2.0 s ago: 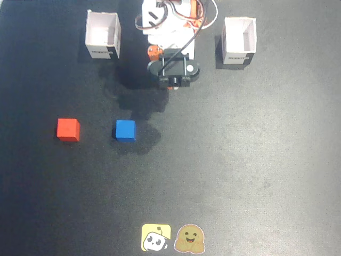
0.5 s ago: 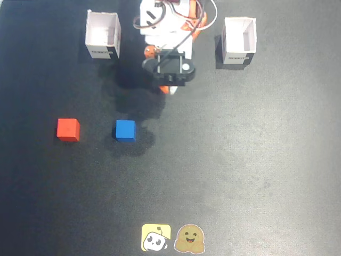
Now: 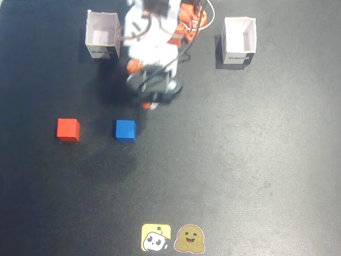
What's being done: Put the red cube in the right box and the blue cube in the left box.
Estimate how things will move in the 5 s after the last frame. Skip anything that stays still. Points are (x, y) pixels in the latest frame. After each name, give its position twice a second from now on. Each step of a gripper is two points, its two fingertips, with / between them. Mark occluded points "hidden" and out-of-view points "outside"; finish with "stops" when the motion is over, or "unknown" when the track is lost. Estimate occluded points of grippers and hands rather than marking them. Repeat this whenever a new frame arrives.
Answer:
red cube: (68, 130) (68, 130) (68, 130) hidden hidden hidden (68, 130) (68, 130) (68, 130) (71, 129) (75, 111)
gripper: (150, 108)/(150, 108) (126, 125)/(118, 124) (94, 131)/(79, 127) (83, 133)/(60, 127) (75, 136)/(48, 129) (80, 138)/(53, 133) (77, 140)/(50, 135) (79, 142)/(55, 138) (84, 139)/(61, 135) (83, 140)/(67, 137) (86, 128)/(70, 125)

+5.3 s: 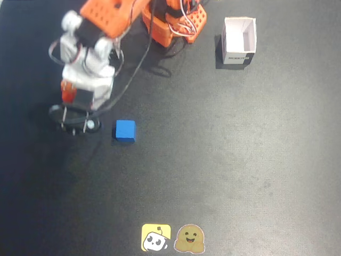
red cube: (78, 98) (77, 75) (77, 53) (76, 30) (89, 25) (99, 23) (101, 30) (103, 38) stops
gripper: (91, 112)/(74, 108) (86, 83)/(70, 77) (70, 57)/(57, 46) (81, 41)/(72, 27) (89, 32)/(85, 17) (98, 30)/(96, 15) (97, 28)/(94, 10) (89, 40)/(89, 40) (117, 66)/(117, 66) (150, 76)/(150, 76) (157, 77)/(157, 77)

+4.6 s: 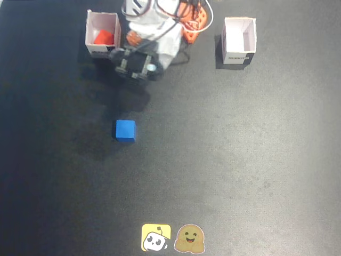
blue cube: (126, 131) (126, 131) (126, 131) (126, 131) (126, 131) (126, 131) (126, 131) (126, 131) (127, 131) (132, 131) (144, 116)
gripper: (154, 77)/(154, 77) (154, 77)/(154, 77) (133, 93)/(133, 93) (124, 113)/(111, 109) (129, 123)/(108, 118) (133, 132)/(109, 128) (134, 138)/(110, 134) (140, 140)/(117, 137) (142, 139)/(119, 134) (142, 137)/(127, 134) (148, 125)/(133, 122)

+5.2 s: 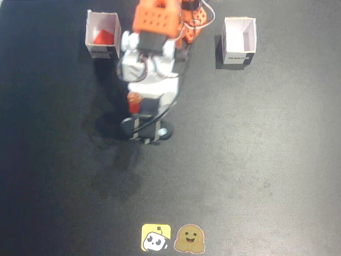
blue cube: (148, 110) (177, 90) (195, 66) (229, 45) (247, 29) (248, 28) (239, 44) stops
gripper: (156, 119)/(141, 117) (189, 99)/(173, 100) (200, 76)/(184, 79) (234, 50)/(220, 59) (250, 27)/(241, 40) (250, 24)/(241, 37) (250, 21)/(241, 38) (253, 27)/(253, 28) (237, 53)/(237, 53) (187, 80)/(187, 80) (175, 100)/(175, 100)

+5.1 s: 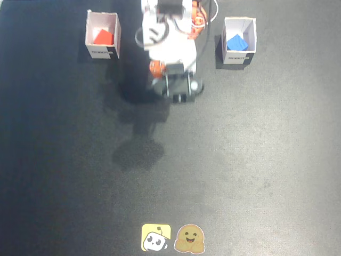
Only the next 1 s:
gripper: (175, 97)/(175, 97) (164, 87)/(164, 87) (164, 87)/(164, 87)

